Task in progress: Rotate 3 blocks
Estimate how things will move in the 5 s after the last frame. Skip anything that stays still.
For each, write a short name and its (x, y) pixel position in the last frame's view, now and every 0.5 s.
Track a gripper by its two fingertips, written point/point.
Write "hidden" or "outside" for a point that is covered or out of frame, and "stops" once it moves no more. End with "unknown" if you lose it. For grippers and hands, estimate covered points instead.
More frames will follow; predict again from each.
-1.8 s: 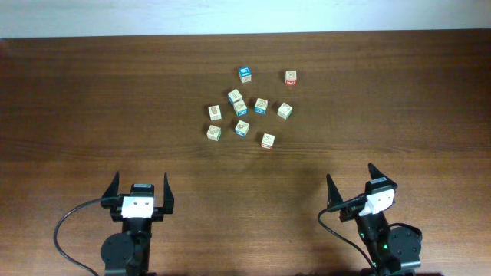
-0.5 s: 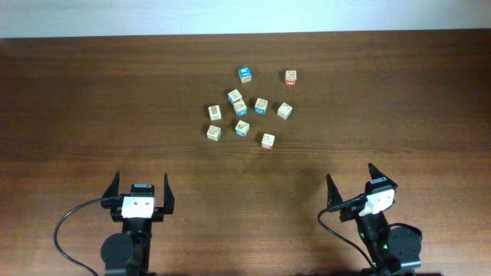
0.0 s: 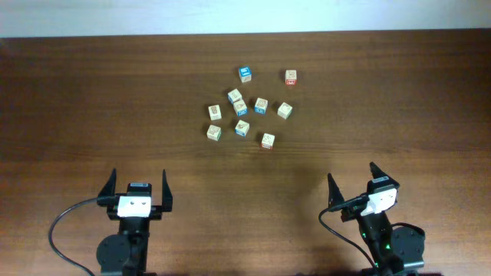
wooden block with red face: (268, 141) (268, 141) (268, 141) (268, 141) (274, 153) (287, 168) (295, 176) stops
wooden block with blue side: (242, 128) (242, 128) (242, 128) (242, 128) (242, 128) (242, 128) (242, 128) hidden hidden (259, 157) (272, 171)
robot's left gripper: (117, 170)/(162, 171) (128, 123)/(171, 129) (136, 112)/(176, 118) stops
robot's right gripper: (330, 175)/(369, 164) (314, 130)/(349, 118) (268, 120)/(294, 123) (262, 136)/(274, 139) (271, 151)/(277, 151) (291, 172)/(297, 172) (258, 104)/(280, 101) (232, 118)/(246, 121) (230, 129)/(239, 127) (257, 158)/(264, 157) (265, 168)/(279, 166)

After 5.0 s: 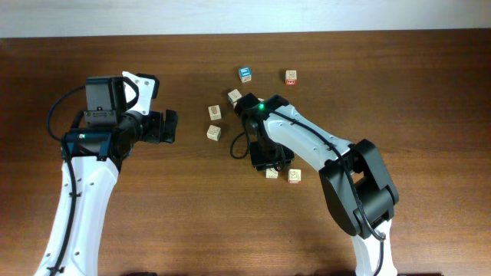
wooden block with red face: (295, 176) (295, 176) (295, 176) (295, 176) hidden (295, 176) (295, 176) (291, 176) (287, 177) (283, 179) (282, 179)
wooden block with green R: (214, 133) (213, 133) (218, 137) (239, 152) (250, 172) (252, 176) stops
robot's left gripper: (137, 112)/(176, 118) (136, 107)/(176, 113) (108, 113)/(152, 111) (108, 114)/(152, 112) (108, 114)/(152, 112) (109, 114)/(153, 112) (132, 124)/(172, 122) (141, 134)/(177, 127) stops
robot's right gripper: (265, 168)/(279, 166) (210, 119)/(227, 121) (208, 132)/(220, 133) (237, 150)/(244, 149) (246, 174)/(255, 173) (254, 124)/(275, 121) (309, 169)/(310, 169) (298, 173)/(298, 173) (288, 173)/(288, 173) (273, 157)/(273, 157) (265, 160)/(265, 160)

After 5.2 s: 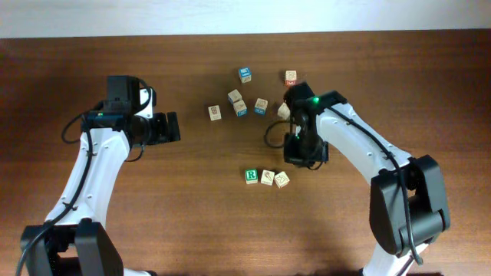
wooden block with red face: (282, 179) (276, 181) (273, 182) (271, 180) (268, 180) (263, 181) (253, 180) hidden hidden (254, 178) (254, 178)
wooden block with blue side: (268, 177) (263, 178) (261, 178) (259, 178) (256, 179) (251, 179) (242, 179) hidden hidden (242, 179) (242, 179)
wooden block with green R: (252, 176) (250, 176) (249, 176) (247, 177) (244, 177) (239, 177) (229, 178) stops
robot's left gripper: (141, 134)/(177, 127) (141, 134)/(177, 127) (141, 134)/(177, 127) (141, 134)/(177, 127) (141, 134)/(177, 127) (141, 135)/(177, 129) (141, 136)/(174, 130) (150, 141)/(161, 138) (150, 141)/(161, 138) (138, 131)/(153, 128) (138, 133)/(153, 129)
robot's right gripper: (296, 162)/(296, 162) (282, 176)/(283, 176) (289, 162)/(289, 162) (281, 176)/(281, 176) (279, 176)/(279, 176) (267, 178)/(267, 178) (259, 185)/(259, 185) (250, 193)/(250, 193) (249, 188)/(249, 188) (224, 158)/(224, 158) (229, 169)/(229, 169)

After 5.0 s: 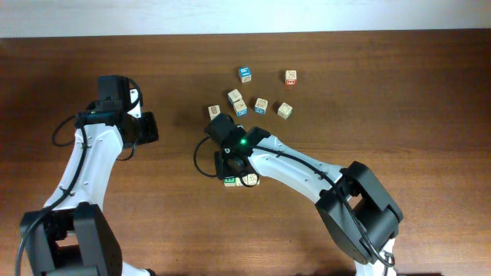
wooden block with red face: (254, 178) (254, 178) (254, 178) (254, 178) (255, 178) (257, 177) (256, 178) (254, 178) (250, 176) (244, 174) (236, 175)
wooden block with blue side: (242, 179) (242, 179) (242, 179) (242, 179) (243, 179) (245, 179) (245, 179) (243, 178) (239, 177) (234, 177) (231, 178)
robot's left gripper: (138, 133)/(153, 129) (161, 137)/(176, 134) (206, 167)/(206, 167) (222, 174)/(222, 174) (226, 179)/(226, 179) (226, 177)/(226, 177) (226, 176)/(226, 176) (225, 175)/(225, 175) (221, 175)/(221, 175) (217, 175)/(217, 175) (215, 176)/(215, 176)
robot's right gripper: (229, 169)/(229, 169) (278, 148)/(281, 148) (281, 173)/(281, 173) (281, 173)/(281, 173) (277, 173)/(277, 173) (270, 174)/(270, 174) (263, 178)/(264, 178) (262, 179)/(262, 179) (256, 176)/(256, 176) (249, 174)/(250, 174) (240, 173)/(240, 173)

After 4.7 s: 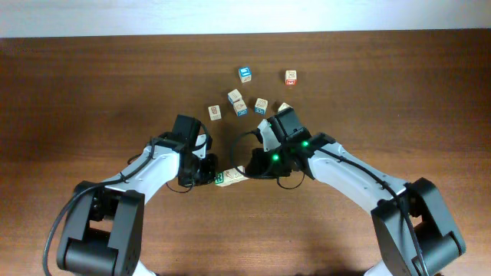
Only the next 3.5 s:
wooden block with red face: (241, 173) (233, 176) stops
wooden block with green R: (222, 179) (229, 183) stops
robot's left gripper: (216, 176)/(216, 176) (222, 177)/(222, 177) (189, 159)/(189, 159) (168, 123)/(173, 122) (101, 128)/(149, 118) (100, 128)/(148, 118) (100, 128)/(148, 119) (106, 133)/(157, 139)
robot's right gripper: (245, 172)/(246, 172) (230, 178)/(230, 178) (230, 177)/(230, 177) (252, 136)/(275, 133) (362, 189)/(415, 180) (354, 163)/(402, 155) (333, 174)/(373, 165) (333, 174)/(373, 165)

